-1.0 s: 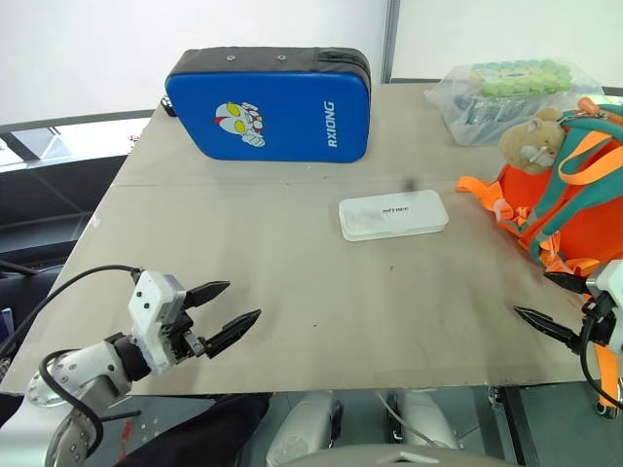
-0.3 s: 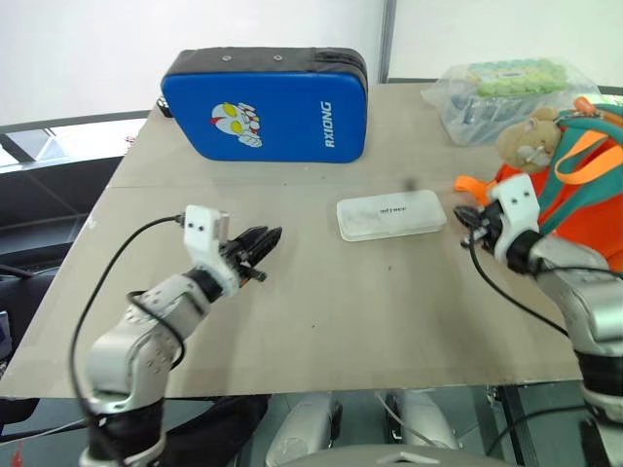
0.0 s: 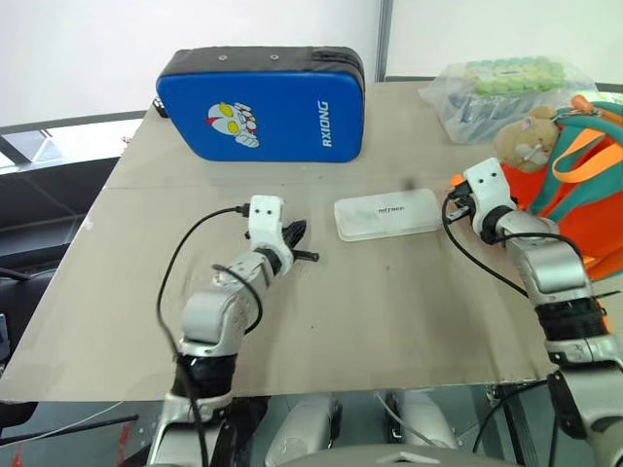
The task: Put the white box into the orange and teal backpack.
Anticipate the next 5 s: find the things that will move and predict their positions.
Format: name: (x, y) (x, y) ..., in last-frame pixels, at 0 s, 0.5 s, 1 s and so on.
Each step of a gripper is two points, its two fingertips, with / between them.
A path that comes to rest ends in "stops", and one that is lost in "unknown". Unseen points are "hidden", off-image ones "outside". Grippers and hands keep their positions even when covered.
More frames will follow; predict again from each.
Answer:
white plastic box: (391, 215) (369, 231) (357, 270) (356, 270) (347, 261) (338, 250) (334, 236) (322, 212) (292, 169) (282, 153) (301, 150)
orange and teal backpack: (570, 191) (561, 186) (563, 188) (563, 188) (563, 187) (565, 188) (563, 187) (547, 178) (508, 165) (481, 175) (468, 188)
tan plush hamster keychain: (527, 140) (513, 136) (515, 138) (515, 138) (516, 138) (521, 139) (517, 138) (485, 125) (427, 122) (414, 161) (409, 193)
left gripper: (304, 221)/(307, 223) (313, 233)/(316, 235) (277, 267)/(297, 272) (291, 275)/(294, 275) (304, 273)/(310, 270) (314, 261)/(320, 257) (320, 247)/(326, 243) (312, 225)/(316, 220) (285, 186)/(289, 179) (273, 176)/(278, 169) (288, 174)/(293, 169)
right gripper: (451, 196)/(448, 199) (425, 223)/(422, 226) (417, 254)/(415, 257) (414, 253)/(412, 256) (463, 247)/(447, 254) (529, 240)/(494, 252) (573, 218)/(528, 232) (510, 169)/(485, 174) (434, 143)/(425, 141) (445, 182)/(436, 184) (457, 213)/(449, 218)

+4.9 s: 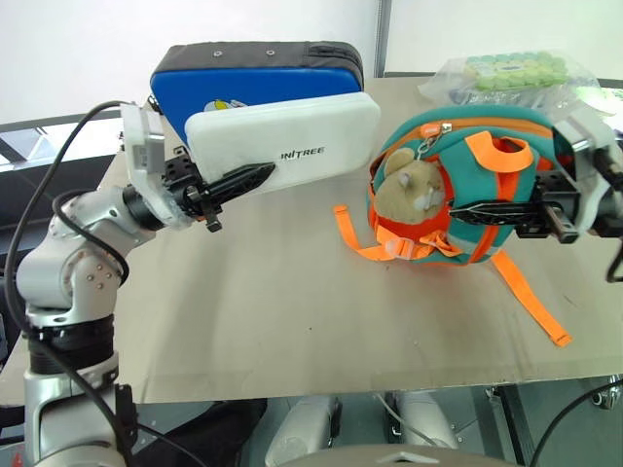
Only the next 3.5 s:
white plastic box: (282, 146) (377, 164) hidden hidden hidden hidden hidden hidden
orange and teal backpack: (466, 184) (474, 206) (471, 214) (453, 201) (451, 198) (438, 188) (443, 175) (456, 167)
tan plush hamster keychain: (409, 188) (410, 212) (407, 225) (401, 203) (391, 184) (347, 222) (339, 237) (349, 218)
left gripper: (271, 171)/(275, 164) (356, 183)/(362, 187) (420, 176)/(425, 185) (342, 165)/(349, 189) (378, 175)/(385, 185) (350, 224)/(356, 225) (343, 241)/(349, 239) (358, 225)/(364, 222)
right gripper: (457, 208)/(449, 212) (457, 233)/(449, 239) (448, 237)/(441, 243) (444, 217)/(436, 221) (437, 206)/(428, 210) (460, 181)/(454, 185) (485, 152)/(480, 156) (494, 146)/(489, 150)

